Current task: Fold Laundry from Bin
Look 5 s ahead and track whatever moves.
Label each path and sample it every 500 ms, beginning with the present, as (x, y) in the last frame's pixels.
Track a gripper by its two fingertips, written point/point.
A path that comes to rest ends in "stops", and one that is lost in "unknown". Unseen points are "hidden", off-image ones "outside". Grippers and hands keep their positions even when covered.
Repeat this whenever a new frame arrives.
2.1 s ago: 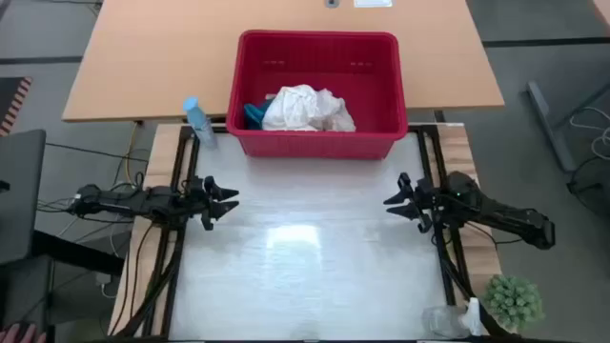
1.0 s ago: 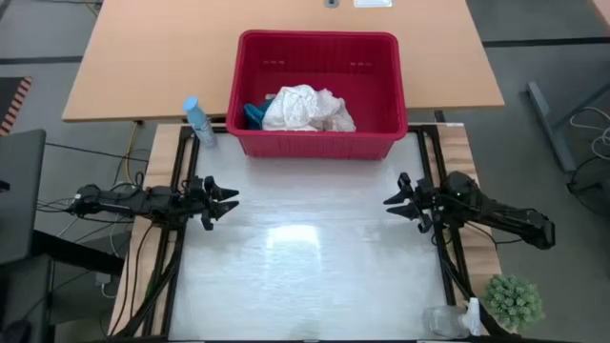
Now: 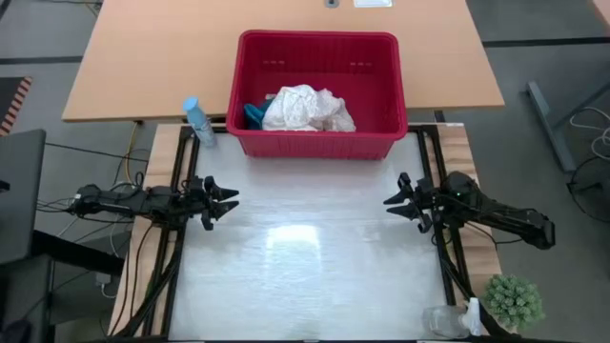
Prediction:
robot's left gripper: (239, 193)/(239, 202) (237, 189)/(239, 198) (233, 179)/(236, 188) (223, 165)/(229, 173) (223, 165)/(229, 173) (225, 168)/(231, 176) stops
robot's right gripper: (385, 209)/(382, 202) (386, 206)/(383, 199) (404, 169)/(402, 163) (403, 112)/(407, 105) (340, 57)/(347, 52) (301, 80)/(307, 75) (307, 92)/(316, 86) (308, 96)/(317, 90) (310, 105)/(317, 101) (308, 89)/(309, 88) (298, 70)/(298, 69)

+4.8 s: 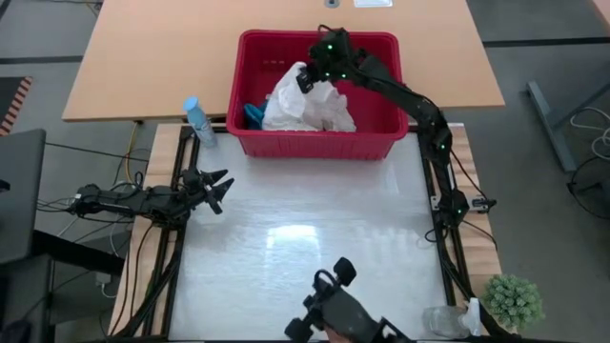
white patterned shirt: (306, 105) (301, 102) (307, 99) (314, 149) (315, 172) (326, 181) (344, 194) (347, 207) (350, 220) (335, 218) (321, 215)
robot's left gripper: (227, 171)/(233, 179) (227, 170)/(233, 179) (227, 170)/(233, 179) (224, 168)/(231, 176) (224, 167)/(231, 175) stops
robot's right gripper: (302, 70)/(302, 70) (291, 64)/(291, 64) (307, 62)/(307, 61) (320, 151)/(320, 150) (334, 210)/(334, 209) (371, 252)/(371, 251) (403, 288)/(403, 287) (403, 285)/(403, 285) (317, 187)/(317, 186) (272, 220)/(272, 218) (276, 236)/(274, 227)

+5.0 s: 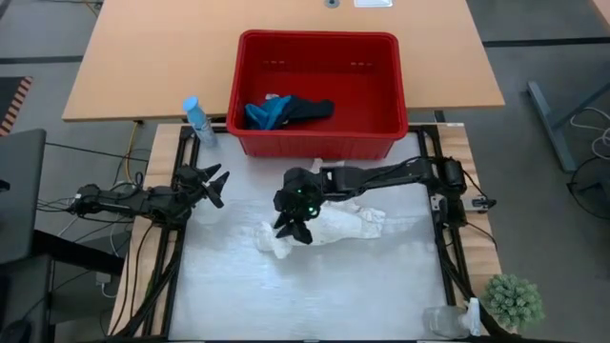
red plastic bin: (317, 93) (317, 93) (317, 93) (318, 89) (320, 80) stops
robot's left gripper: (221, 165)/(228, 172) (222, 160)/(228, 169) (246, 162)/(246, 162) (263, 135)/(263, 135) (270, 118)/(270, 118) (278, 132)/(278, 132) (273, 187)/(272, 198) (264, 218)/(262, 234) (280, 242)/(277, 257) (275, 239)/(276, 255) (283, 243)/(284, 258)
robot's right gripper: (276, 236)/(274, 227) (320, 182)/(322, 173) (331, 151)/(331, 151) (328, 136)/(328, 135) (333, 124)/(334, 122) (341, 131)/(342, 129) (350, 200)/(350, 196) (347, 247)/(347, 241) (346, 253)/(348, 241) (338, 243)/(339, 231) (337, 234)/(337, 231)

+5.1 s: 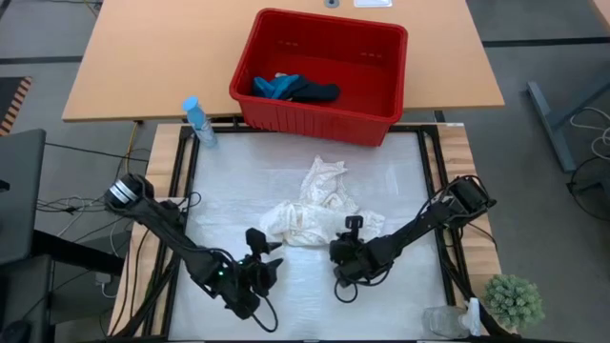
white patterned shirt: (318, 215) (310, 215) (307, 214) (306, 214) (306, 214) (307, 214) (313, 212) (315, 212) (316, 203) (342, 180) (356, 180)
robot's left gripper: (284, 244)/(285, 258) (287, 241)/(289, 256) (287, 238)/(289, 252) (281, 245)/(280, 256) (281, 235)/(280, 247) (281, 231)/(281, 232) (274, 226)/(274, 226) (286, 229)/(286, 229) (283, 207)/(283, 207) (310, 183)/(310, 183) (336, 201)/(336, 201)
robot's right gripper: (337, 233)/(337, 233) (331, 224)/(331, 223) (335, 205)/(335, 204) (335, 200)/(335, 200) (335, 201)/(335, 200) (335, 204)/(335, 203) (339, 198)/(339, 198) (337, 190)/(338, 189) (348, 146)/(348, 145) (372, 115)/(373, 114) (389, 95)/(390, 95)

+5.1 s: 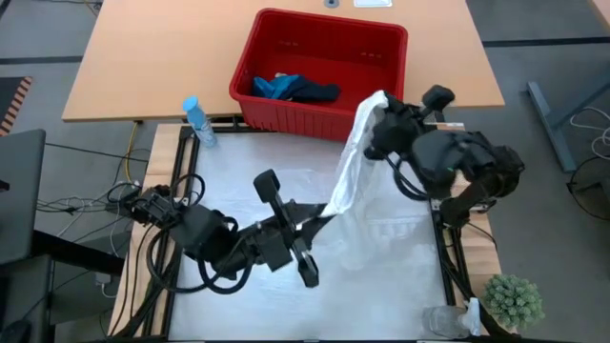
white patterned shirt: (358, 181) (326, 194) (315, 197) (304, 199) (296, 200) (293, 200) (291, 199) stops
robot's left gripper: (336, 202)/(336, 202) (295, 171)/(295, 171) (265, 177)/(265, 177) (245, 179)/(245, 179) (221, 176)/(221, 176) (211, 176)/(212, 176) (202, 172)/(211, 177) (213, 168)/(224, 177) (247, 209)/(251, 224) (249, 229)/(251, 242) (250, 228)/(252, 241)
robot's right gripper: (387, 90)/(388, 90) (330, 98)/(331, 98) (300, 122)/(300, 121) (292, 129)/(292, 128) (282, 125)/(283, 124) (278, 139)/(278, 132) (297, 160)/(295, 145) (334, 246)/(327, 231) (342, 292)/(335, 274) (329, 281)/(325, 266) (330, 261)/(328, 247)

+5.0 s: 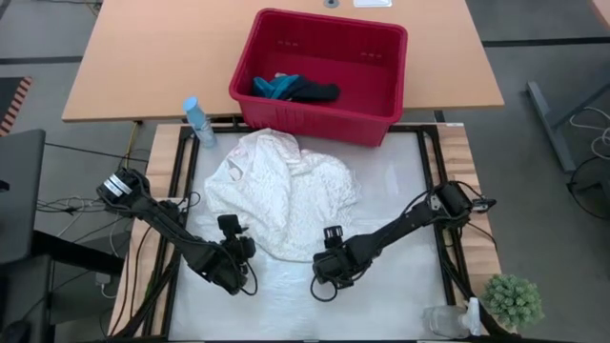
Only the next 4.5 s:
white patterned shirt: (286, 198) (287, 198) (299, 209) (307, 220) (311, 227) (313, 229) (314, 230) (312, 235) (310, 241) (309, 245)
robot's left gripper: (250, 228)/(252, 241) (248, 232)/(250, 245) (246, 238)/(246, 251) (252, 275)/(249, 290) (243, 309)/(238, 325) (253, 229)/(260, 241) (237, 215)/(246, 223) (234, 222)/(242, 229) (232, 248)/(232, 248) (219, 273)/(220, 273)
robot's right gripper: (330, 261)/(328, 247) (333, 253)/(333, 252) (368, 262)/(368, 262) (382, 266)/(382, 265) (389, 274)/(389, 272) (386, 280)/(386, 277) (387, 287)/(388, 279) (380, 285)/(382, 274) (355, 251)/(362, 240) (349, 210)/(355, 200)

